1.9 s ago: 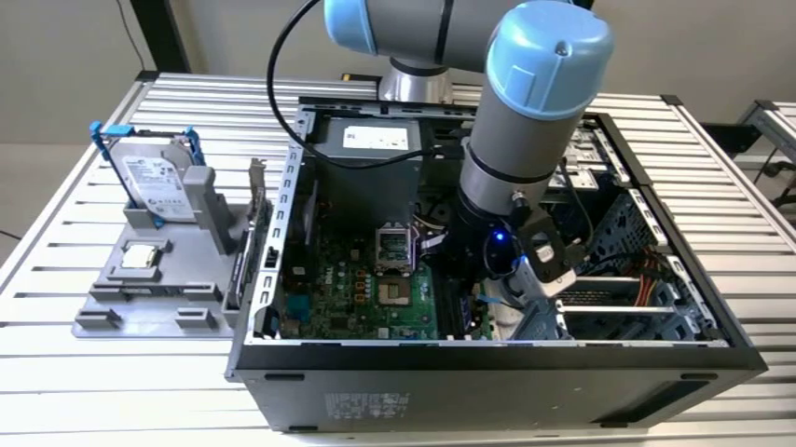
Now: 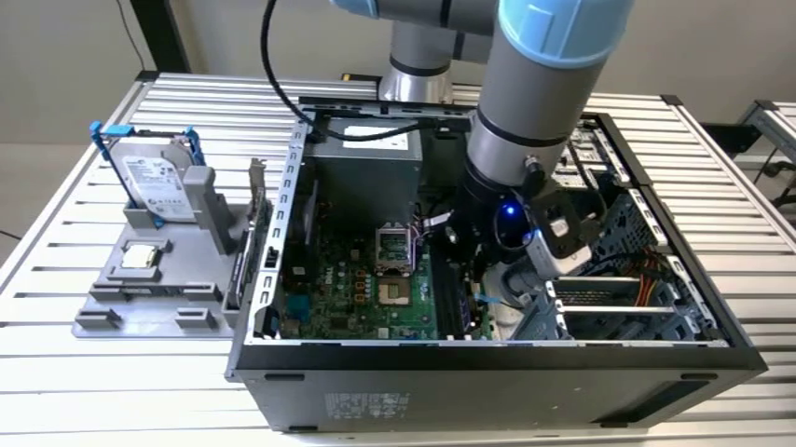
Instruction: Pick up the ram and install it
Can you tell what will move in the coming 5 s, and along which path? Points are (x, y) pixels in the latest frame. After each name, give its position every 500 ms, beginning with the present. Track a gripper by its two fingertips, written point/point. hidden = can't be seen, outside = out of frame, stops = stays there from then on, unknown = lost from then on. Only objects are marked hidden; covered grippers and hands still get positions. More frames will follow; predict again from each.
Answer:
gripper: (504, 271)/(433, 271) (509, 262)/(436, 261) (498, 263)/(447, 262) (471, 267)/(471, 267) stops

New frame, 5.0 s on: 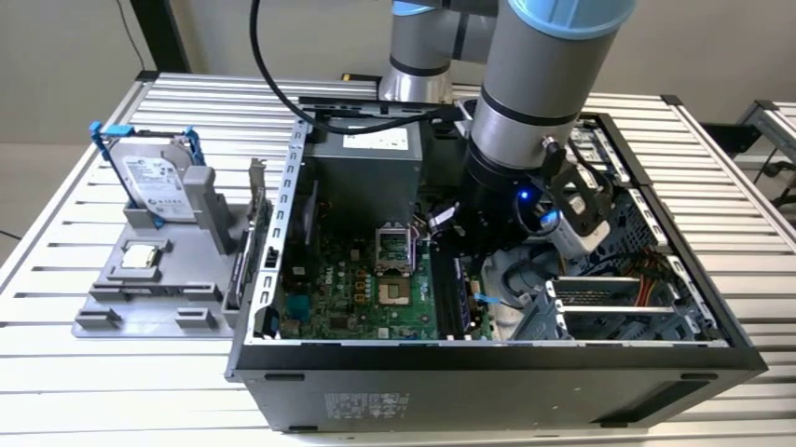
gripper: (470, 268)/(470, 268) (469, 265)/(469, 265) (467, 257)/(467, 257) stops

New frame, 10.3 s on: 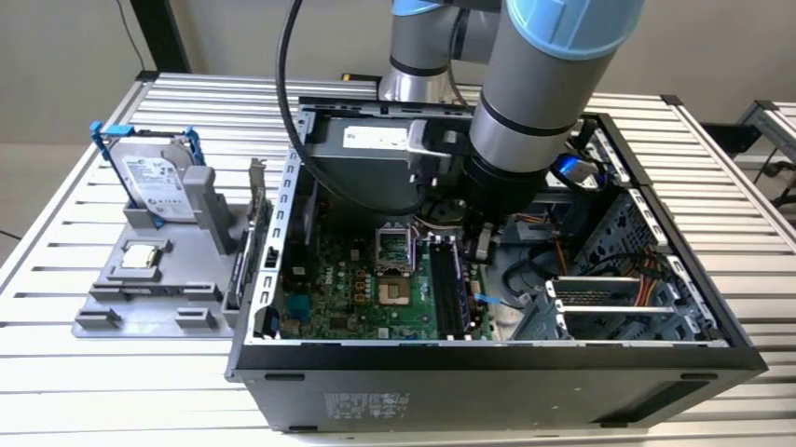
gripper: (466, 253)/(466, 253) (466, 253)/(466, 253) (465, 253)/(465, 253) (465, 253)/(465, 253) (465, 253)/(465, 253) (465, 256)/(465, 256) (464, 262)/(464, 262) (464, 267)/(464, 267) (463, 271)/(463, 271) (463, 275)/(463, 275) (462, 278)/(462, 278)

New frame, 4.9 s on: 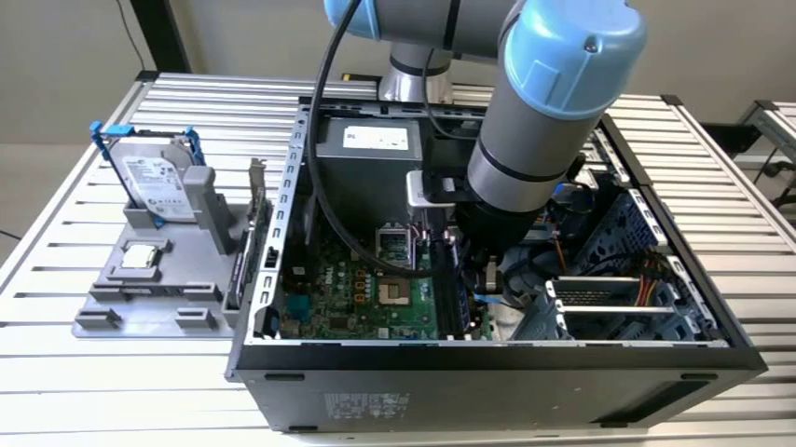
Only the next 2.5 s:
gripper: (462, 278)/(462, 278) (462, 278)/(462, 278) (461, 280)/(461, 280) (463, 276)/(463, 276) (467, 266)/(467, 266) (470, 257)/(470, 257)

